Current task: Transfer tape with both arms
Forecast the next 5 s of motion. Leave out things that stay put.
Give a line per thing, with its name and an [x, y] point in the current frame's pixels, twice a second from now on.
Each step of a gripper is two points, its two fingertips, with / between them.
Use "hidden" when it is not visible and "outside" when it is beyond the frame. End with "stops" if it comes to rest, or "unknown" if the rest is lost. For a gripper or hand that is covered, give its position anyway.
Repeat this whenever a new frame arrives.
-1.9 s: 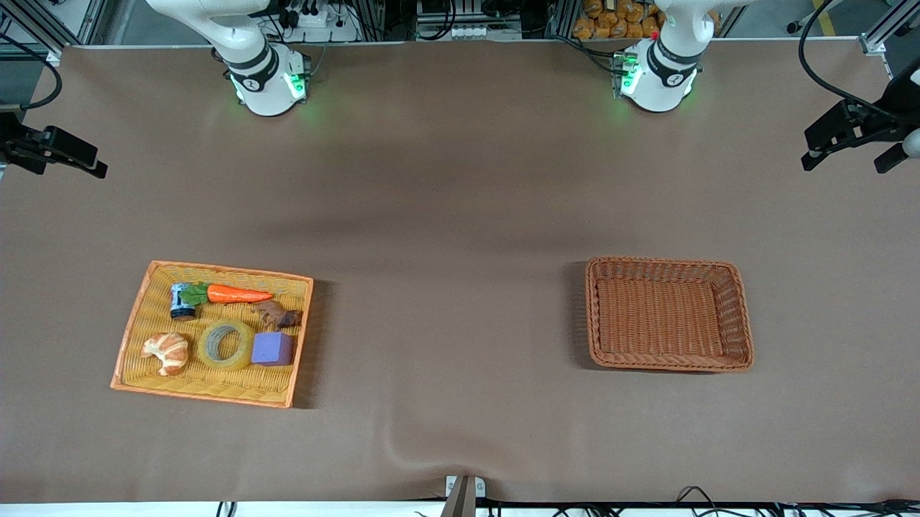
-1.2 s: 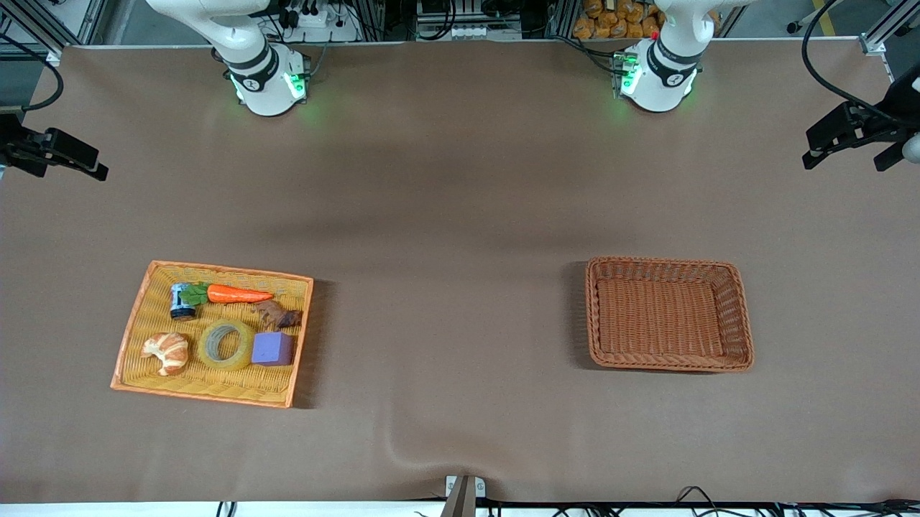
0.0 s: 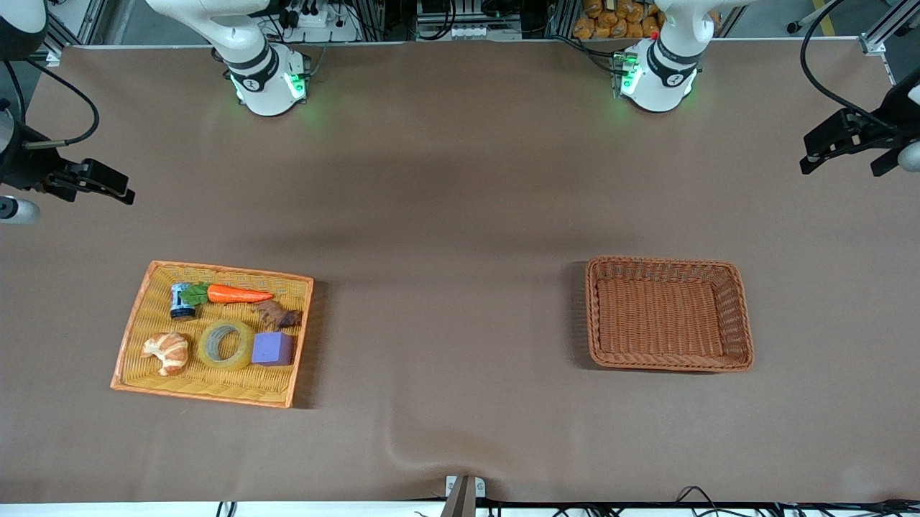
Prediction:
yellow tape roll: [226, 345] [226, 345] [226, 345] [226, 345] [226, 345] [226, 345] [226, 345] [211, 337] [257, 316] [327, 291] [378, 274]
robot's left gripper: [806, 169]/[871, 170] [834, 168]/[901, 167] [833, 166]/[901, 170] [834, 158]/[900, 162] [829, 157]/[896, 161] [828, 146]/[893, 150] [835, 144]/[901, 147] [839, 143]/[905, 145] [839, 144]/[905, 146] [828, 148]/[894, 152] [754, 212]/[815, 223]
robot's right gripper: [77, 197]/[130, 199] [108, 230]/[159, 232] [159, 285]/[203, 287] [174, 325]/[214, 329] [187, 341]/[225, 343] [199, 345]/[215, 345] [201, 346]/[210, 346] [183, 340]/[193, 340] [202, 316]/[213, 316] [295, 286]/[305, 288] [347, 263]/[357, 266]

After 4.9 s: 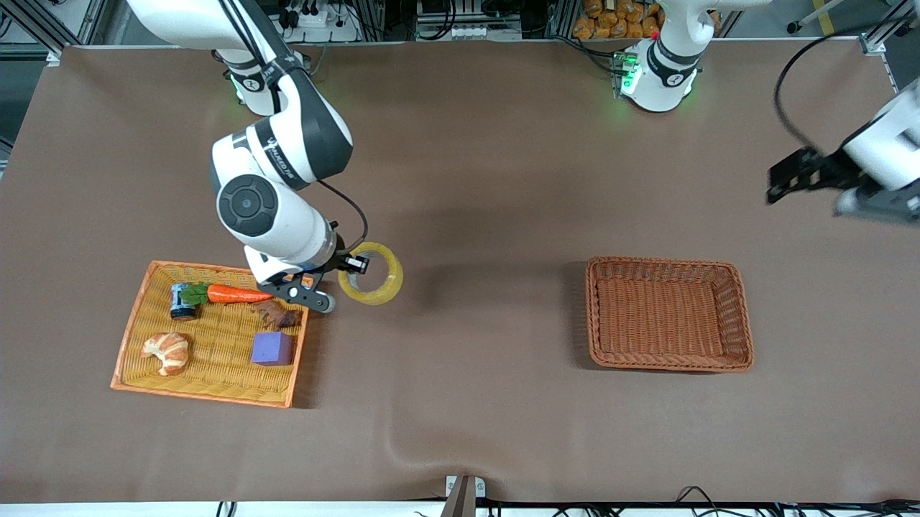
yellow tape roll: [371, 273] [407, 278] [426, 284] [439, 288] [443, 289] [443, 289] [443, 289] [443, 289] [454, 302] [514, 325] [643, 340]
robot's left gripper: [775, 197]/[837, 206] [708, 227]/[766, 241] [726, 218]/[786, 231] [699, 235]/[755, 249] [584, 280]/[632, 285] [485, 284]/[527, 282] [455, 288]/[494, 288] [445, 283]/[481, 285] [459, 288]/[468, 289] [523, 328]/[534, 328] [662, 335]/[672, 332]
robot's right gripper: [342, 265]/[352, 268] [379, 267]/[388, 270] [404, 274]/[412, 277] [421, 275]/[430, 279] [391, 279]/[424, 295] [281, 307]/[320, 318] [202, 294]/[243, 294] [130, 260]/[180, 255] [91, 235]/[145, 232] [64, 200]/[119, 198] [61, 177]/[117, 177]

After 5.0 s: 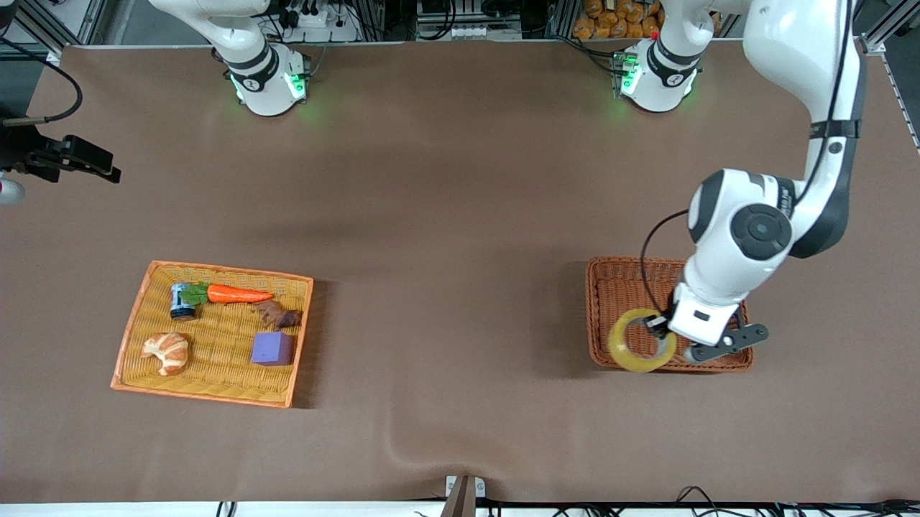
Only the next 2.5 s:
yellow tape roll: [643, 340] [665, 323] [671, 319] stops
robot's left gripper: [660, 336]/[670, 332] [685, 318]/[694, 315] [706, 320]/[736, 310] [777, 265]/[833, 254] [769, 215]/[830, 211] unknown

